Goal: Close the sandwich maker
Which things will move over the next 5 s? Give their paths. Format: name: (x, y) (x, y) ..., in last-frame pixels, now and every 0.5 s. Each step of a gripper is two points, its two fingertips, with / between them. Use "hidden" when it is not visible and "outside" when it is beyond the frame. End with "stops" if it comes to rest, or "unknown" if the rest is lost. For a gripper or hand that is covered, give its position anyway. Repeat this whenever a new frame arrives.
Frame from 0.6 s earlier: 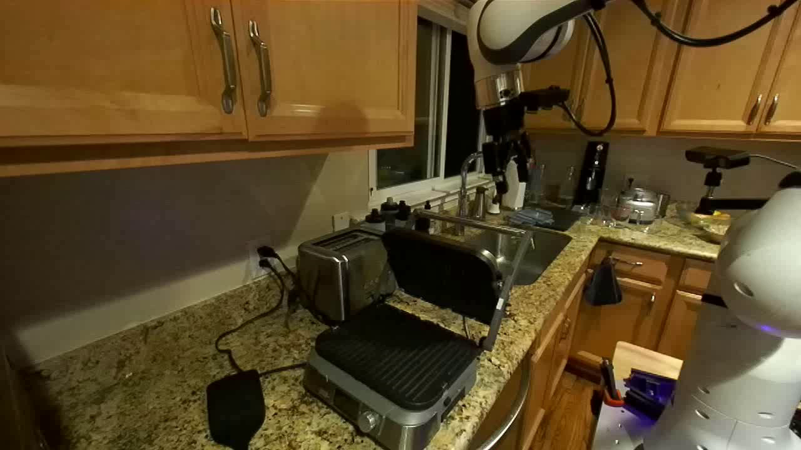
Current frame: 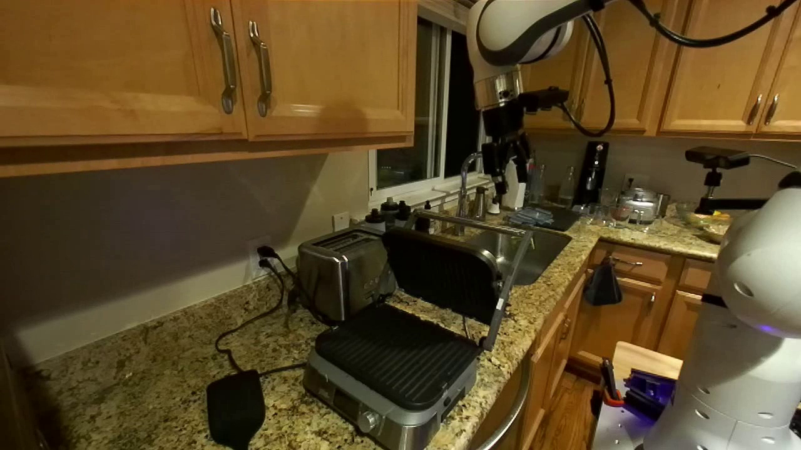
sandwich maker lid with handle: (451, 273) (451, 273) (451, 273) (451, 273) (451, 273) (451, 273) (451, 273) (451, 273) (447, 272) (435, 277) (420, 285)
gripper: (522, 182)/(503, 192) (489, 195)/(470, 206) (473, 207)/(455, 219) (472, 216)/(456, 228) (468, 226)/(455, 234) (462, 229)/(457, 231) (460, 231)/(458, 232) (460, 231)/(458, 232) (455, 233)/(454, 234) (439, 233)/(438, 234) (410, 243)/(408, 244)

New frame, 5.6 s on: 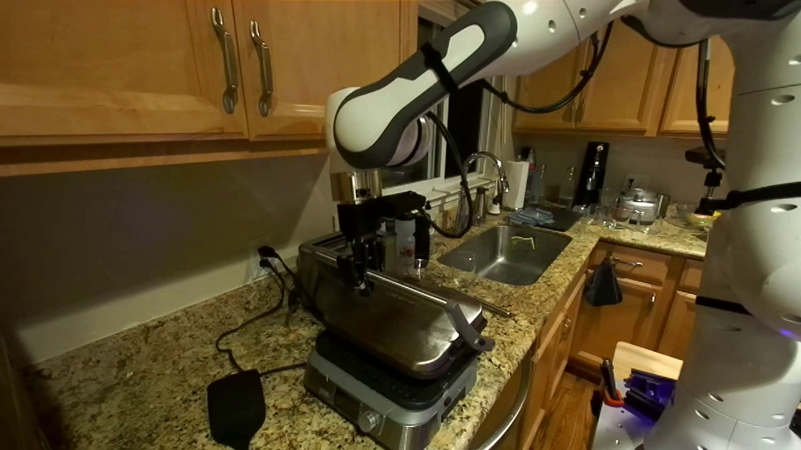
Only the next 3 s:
sandwich maker lid with handle: (399, 321) (398, 334) stops
gripper: (370, 294)/(368, 296) (356, 317)/(354, 319) (340, 330)/(337, 331) (328, 331)/(326, 333) (345, 327)/(336, 335) (377, 304)/(358, 321) (411, 270)/(387, 285)

